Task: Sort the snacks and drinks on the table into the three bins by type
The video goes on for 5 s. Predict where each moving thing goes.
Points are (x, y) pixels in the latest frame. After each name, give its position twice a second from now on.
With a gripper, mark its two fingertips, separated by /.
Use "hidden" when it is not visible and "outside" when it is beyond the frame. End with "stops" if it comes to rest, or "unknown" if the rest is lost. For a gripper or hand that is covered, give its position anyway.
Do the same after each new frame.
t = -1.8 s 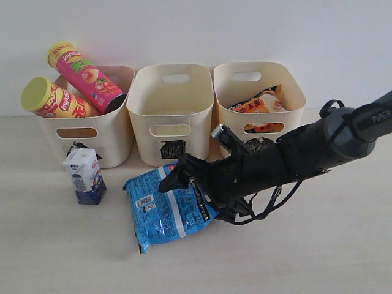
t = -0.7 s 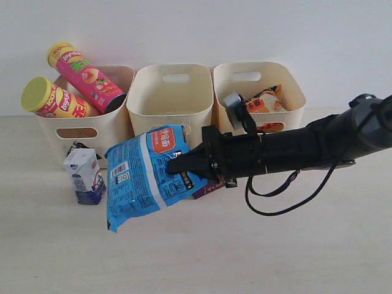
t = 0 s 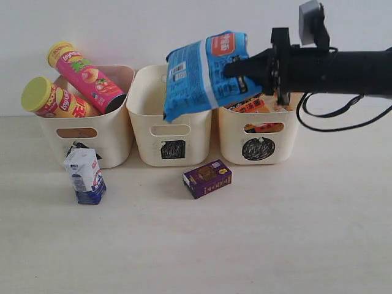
blue snack bag: (208, 73) (250, 33) (269, 63) (268, 97) stops
robot's right gripper: (223, 70)/(223, 70) (270, 21)/(270, 21) (283, 55)/(283, 55) (262, 57)/(281, 77) (283, 50)/(307, 57) (351, 57)/(351, 56) outside outside outside outside outside

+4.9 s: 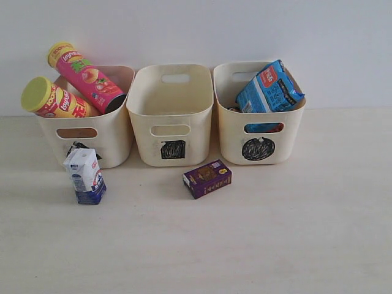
robot's left gripper: outside outside outside outside outside outside outside outside outside (58, 149)/(61, 150) (59, 163)/(107, 177)

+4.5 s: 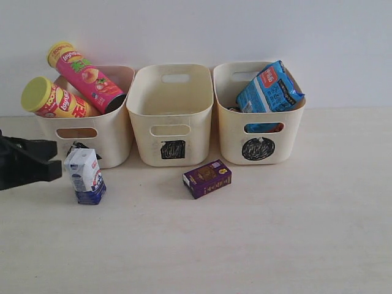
white and blue milk carton: (86, 176) (86, 176) (86, 176) (86, 176) (86, 176) (85, 172) (98, 144) (130, 80) (154, 76) (163, 107) (165, 118)
robot's left gripper: (58, 149)/(61, 150) (59, 163)/(107, 177) (64, 164)/(113, 172) (71, 164)/(118, 171) (92, 169)/(114, 173) (95, 174)/(116, 177) (106, 139)/(129, 144) (128, 45)/(152, 50) (161, 68)/(180, 74) (160, 76)/(191, 86) (135, 72)/(137, 73)

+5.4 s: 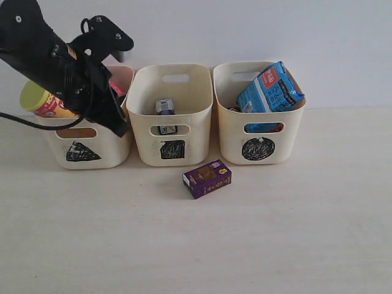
small purple box: (207, 179) (207, 179) (207, 179) (207, 179) (207, 179) (204, 170) (190, 125) (175, 80) (168, 71) (172, 115) (174, 132)
robot's left gripper: (128, 119)/(129, 121) (175, 158)/(197, 198) (195, 165)/(221, 204) (209, 161)/(236, 195) (210, 161)/(237, 194) (207, 174)/(232, 201) (214, 182)/(226, 198) (214, 144)/(227, 163) (172, 79)/(188, 89) (169, 79)/(198, 94) (164, 89)/(166, 90)

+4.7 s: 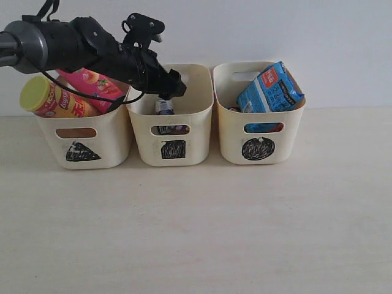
robot's left gripper: (171, 80)/(196, 93) (140, 93)/(142, 93) (83, 102)/(85, 103) (35, 113)/(38, 114) outside outside outside outside stops

